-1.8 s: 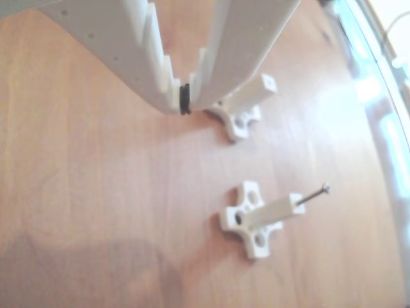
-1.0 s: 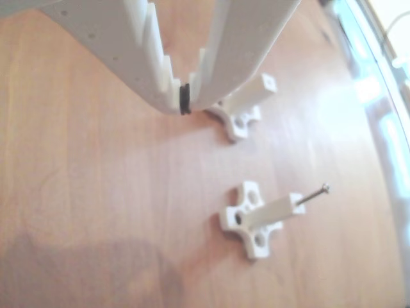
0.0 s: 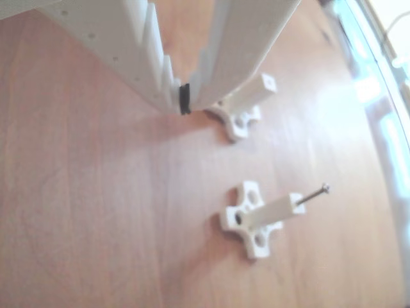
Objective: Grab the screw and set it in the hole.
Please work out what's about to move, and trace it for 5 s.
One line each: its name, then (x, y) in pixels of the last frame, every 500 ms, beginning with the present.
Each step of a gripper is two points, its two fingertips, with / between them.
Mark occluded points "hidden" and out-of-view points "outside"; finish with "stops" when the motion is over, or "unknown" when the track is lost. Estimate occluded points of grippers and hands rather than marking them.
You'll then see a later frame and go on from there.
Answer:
silver screw: (315, 194) (315, 198) (327, 191) (333, 187) (314, 197) (276, 193) (230, 174) (211, 155) (212, 149) (207, 144) (216, 141)
white robot gripper: (182, 113)/(189, 112) (182, 113)/(189, 112) (182, 113)/(189, 113) (183, 114)/(190, 114) (183, 117)/(190, 117) (183, 118)/(190, 117) (183, 117)/(195, 116) (184, 116)/(208, 116) (184, 116)/(220, 117) (184, 116)/(228, 118) (184, 116)/(231, 117)

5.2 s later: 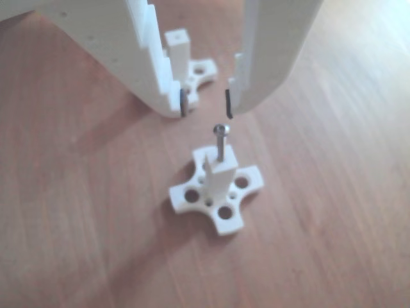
silver screw: (221, 141) (215, 140) (204, 128) (204, 129) (204, 130) (204, 130) (204, 130) (204, 124) (203, 117) (202, 112) (199, 108)
white robot gripper: (184, 116)/(231, 117) (184, 116)/(236, 118) stops

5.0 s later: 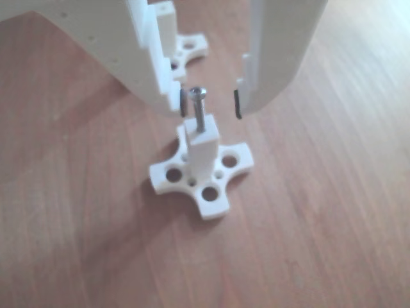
silver screw: (199, 108) (197, 108) (196, 108) (190, 107) stops
white robot gripper: (184, 116)/(240, 117) (184, 116)/(225, 117) (184, 116)/(210, 116) (183, 116)/(197, 116) stops

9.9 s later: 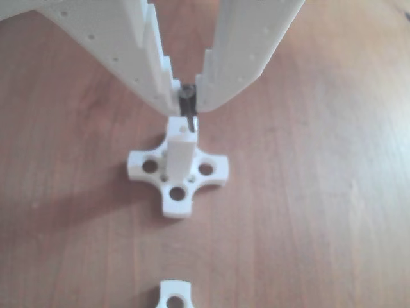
silver screw: (190, 108) (190, 108) (189, 108) (189, 108) (190, 107) (192, 107) (205, 104) (210, 103) (243, 96) (224, 92) (230, 91)
white robot gripper: (183, 115)/(195, 114) (183, 115)/(195, 114) (183, 115)/(195, 114) (183, 115)/(195, 114) (183, 115)/(199, 114) (184, 115)/(207, 115) (184, 114)/(219, 115) (184, 114)/(239, 117) (184, 114)/(270, 116) (183, 115)/(290, 115) (183, 115)/(275, 114)

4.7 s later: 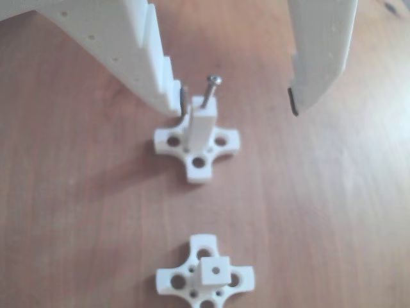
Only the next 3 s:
silver screw: (210, 90) (244, 91) (278, 91) (311, 91) (306, 77) (298, 69) (292, 58)
white robot gripper: (183, 115)/(296, 115) (183, 114)/(260, 114) (182, 114)/(225, 114) (182, 114)/(189, 113) stops

